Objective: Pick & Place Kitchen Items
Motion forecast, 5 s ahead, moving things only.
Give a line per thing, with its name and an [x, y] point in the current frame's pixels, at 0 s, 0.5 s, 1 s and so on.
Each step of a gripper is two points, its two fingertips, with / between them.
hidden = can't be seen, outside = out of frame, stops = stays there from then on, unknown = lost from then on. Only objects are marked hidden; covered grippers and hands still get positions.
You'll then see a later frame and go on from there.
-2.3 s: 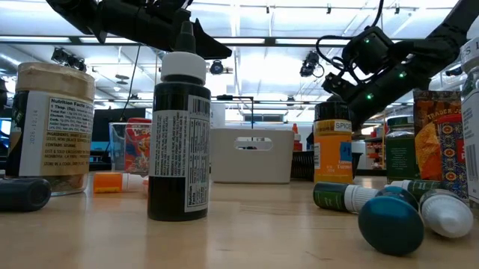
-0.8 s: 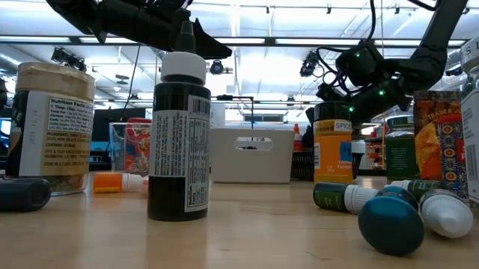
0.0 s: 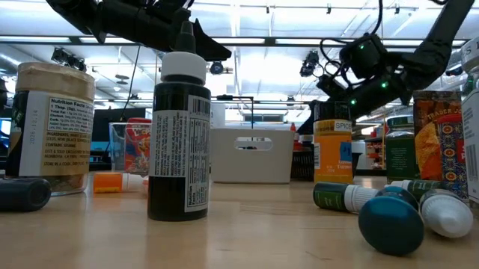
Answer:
black food coloring bottle: [180, 129] [180, 129] [180, 129] [180, 129] [183, 129] [186, 128] [175, 127] [175, 127] [175, 127] [224, 75] [269, 52]
robot's left gripper: [226, 57]/[230, 54] [231, 49]/[225, 38] outside outside [221, 39]/outside [224, 64]/[163, 27] [225, 27]/outside [208, 64]/[146, 22] [208, 82]/[150, 48] [226, 55]/[202, 40] [280, 12]/[280, 6]
robot's right gripper: [297, 134]/[306, 134] [300, 85]/[307, 90] [301, 22]/[299, 36] [305, 10]/[300, 26] [309, 4]/[302, 22] [309, 2]/[302, 20] stops

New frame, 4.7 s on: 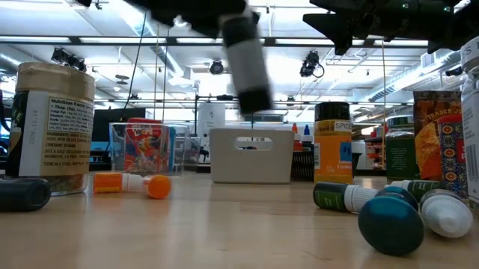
black food coloring bottle: [244, 54] [285, 51] [282, 57] [281, 58] [277, 65] [274, 70] [275, 71] [296, 78] [320, 100] [327, 119] [328, 131]
robot's left gripper: [255, 14]/[244, 2] [284, 31]/[286, 24] [280, 40]/[283, 34] [282, 34]/[284, 28] [277, 47]/[280, 42] [277, 48]/[280, 43] [274, 49]/[279, 43] [246, 41]/[254, 39] [210, 2]/outside stops
robot's right gripper: [309, 0]/[302, 18] [308, 3]/[302, 19] [303, 48]/[302, 57] [278, 48]/[277, 58] [264, 57]/[265, 63] [266, 66]/[268, 69] [266, 66]/[268, 70] [285, 80]/[290, 81] [312, 104]/[319, 105] [316, 129]/[323, 132] [312, 137]/[320, 140]

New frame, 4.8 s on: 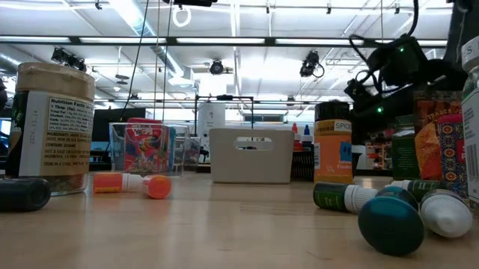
black food coloring bottle: [329, 129] [325, 134] [323, 145] [323, 149] [323, 149] [323, 149] [323, 149] hidden hidden hidden hidden
robot's left gripper: [211, 3]/outside [211, 3]/outside [211, 5]/[216, 1] [211, 5]/[216, 1] [211, 5]/[216, 1] [209, 10]/[214, 6] [209, 10]/[214, 6] [209, 10]/[214, 6] [209, 11]/[214, 7] [190, 11]/[195, 5] [175, 36]/[179, 29]
robot's right gripper: [316, 140]/[324, 142] [312, 140]/[319, 141] [313, 146]/[318, 147] [312, 149]/[318, 150] [311, 144]/[319, 145] [311, 139]/[315, 140] [311, 135]/[315, 136] [311, 140]/[316, 140] [306, 125]/[314, 125] [313, 55]/[314, 63] [302, 8]/[293, 24]

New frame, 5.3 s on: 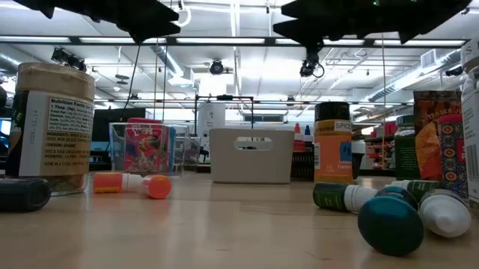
orange turmeric jar with black lid: [333, 145] [333, 145] [333, 145] [333, 145] [334, 145] [339, 146] [341, 146] [329, 138] [321, 131] [299, 111] [268, 112]
robot's left gripper: [180, 29]/[178, 17] [173, 21]/[156, 2] [176, 25]/[163, 8] [179, 28]/[171, 14] [179, 29]/[171, 15] [179, 29]/[171, 15] [179, 29]/[171, 15] [180, 33]/[174, 21] stops
robot's right gripper: [281, 11]/[272, 28] [264, 22]/[256, 40] [282, 13]/[265, 34] [316, 81]/[298, 97] [320, 103]/[300, 110] [323, 118]/[308, 125] [332, 129]/[319, 135] [318, 120]/[310, 127] [306, 105]/[296, 114] [286, 87]/[280, 97] [250, 58]/[251, 64]

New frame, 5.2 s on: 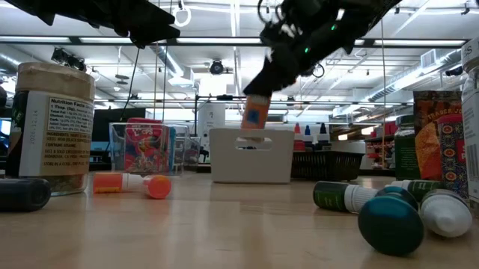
orange turmeric jar with black lid: [255, 114] [258, 130] [261, 146] [262, 150] stops
sesame seasoning jar with tan lid: [51, 129] [51, 129] [51, 129] [51, 129] [51, 129] [51, 129] [51, 129] [51, 129] [55, 130] [58, 130] [120, 104]
small orange bottle with white cap: [120, 182] [120, 182] [120, 182] [120, 182] [120, 182] [120, 182] [120, 182] [120, 182] [120, 182] [120, 182] [131, 182]
robot's left gripper: [180, 33]/[174, 20] [180, 33]/[174, 20] [180, 33]/[174, 21] [180, 33]/[174, 21] [180, 32]/[174, 19] [181, 29]/[180, 16] [164, 21]/[140, 1] outside [128, 57]/[54, 18] [106, 125]/[26, 111] [114, 126]/[53, 115]
robot's right gripper: [244, 94]/[245, 96] [248, 127]/[251, 129] [245, 137]/[248, 139] [245, 134]/[249, 133] [239, 92]/[242, 95] [228, 42]/[228, 57] [227, 20]/[225, 41] [226, 28]/[226, 46] [226, 26]/[227, 49] [225, 29]/[228, 52] [225, 30]/[228, 51]

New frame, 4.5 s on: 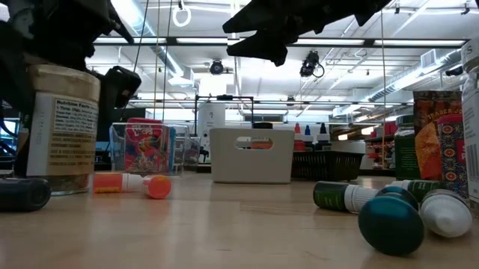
sesame seasoning jar with tan lid: [58, 130] [120, 104] [182, 78] [215, 104] [235, 138] [232, 150] stops
white plastic bin: [251, 156] [251, 156] [251, 156] [251, 156] [249, 156] [240, 156] stops
small orange bottle with white cap: [120, 182] [131, 182] [143, 182] stops
robot's left gripper: [106, 125]/[26, 111] [114, 126]/[53, 115] [193, 77]/[182, 68] [225, 98]/[231, 91] [236, 136]/[246, 136] [233, 141]/[244, 143] [230, 127]/[243, 131] [223, 73]/[234, 70] [200, 34]/[207, 24] [206, 26]/[202, 11] [201, 38]/[198, 25]
robot's right gripper: [225, 29]/[228, 52] [225, 30]/[228, 51] [234, 31]/[235, 50] [277, 41]/[281, 48] [279, 47]/[280, 54] [278, 46]/[279, 54] [278, 44]/[278, 53] [276, 42]/[279, 54] [264, 25]/[268, 33] [267, 33]/[272, 42] [307, 80]/[315, 84]

